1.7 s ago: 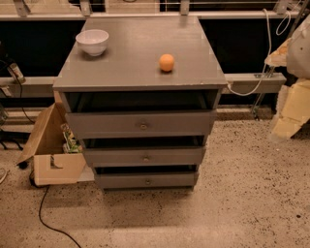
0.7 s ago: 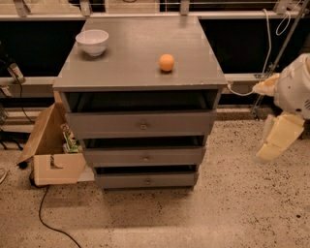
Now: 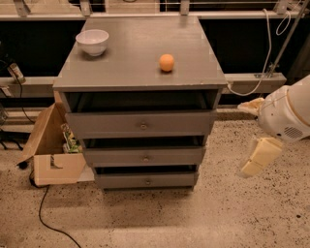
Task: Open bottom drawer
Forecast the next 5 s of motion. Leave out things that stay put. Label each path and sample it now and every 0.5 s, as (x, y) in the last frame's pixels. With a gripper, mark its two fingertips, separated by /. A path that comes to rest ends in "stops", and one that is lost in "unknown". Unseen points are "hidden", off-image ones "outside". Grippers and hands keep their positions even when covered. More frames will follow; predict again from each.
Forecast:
robot gripper: (238, 107)/(242, 174) (228, 120)/(232, 185) (215, 132)/(219, 191) (205, 139)/(209, 195) (202, 142)/(206, 197) (190, 151)/(195, 201) (183, 157)/(186, 203) (179, 161)/(181, 204) (177, 163)/(180, 205) (174, 167)/(178, 207) (173, 169)/(177, 208)

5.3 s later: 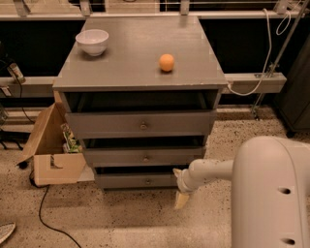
robot gripper: (173, 170)/(177, 208) (176, 169)/(179, 206) (179, 169)/(181, 203) (178, 167)/(179, 200) (179, 167)/(178, 196) (179, 169)/(178, 192) (180, 172)/(178, 186) (180, 175)/(179, 184) (179, 176)/(179, 185) (179, 176)/(179, 186) (179, 173)/(179, 194)

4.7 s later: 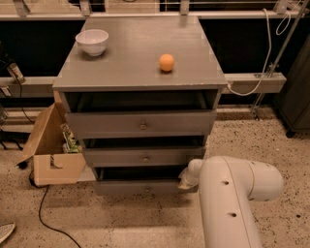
gray drawer: (145, 163) (145, 163) (145, 165) (146, 168) (146, 171) (146, 181) (146, 182) (146, 182) (146, 182) (146, 183) (146, 186)
robot gripper: (179, 176)/(179, 187) (179, 171)/(179, 198) (179, 173)/(179, 201) (178, 179)/(178, 200) (177, 185)/(177, 199) (177, 194)/(178, 207) (177, 196)/(178, 208) (176, 196)/(177, 211) (177, 196)/(180, 222) (178, 197)/(183, 230) (178, 201)/(180, 227)

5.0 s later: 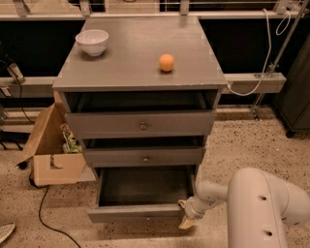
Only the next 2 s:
gray drawer: (146, 186) (146, 191) (146, 197) stops
robot gripper: (178, 201)/(180, 227) (179, 207)/(180, 226) (179, 213)/(181, 226) (183, 203)/(190, 230) (187, 194)/(199, 234)

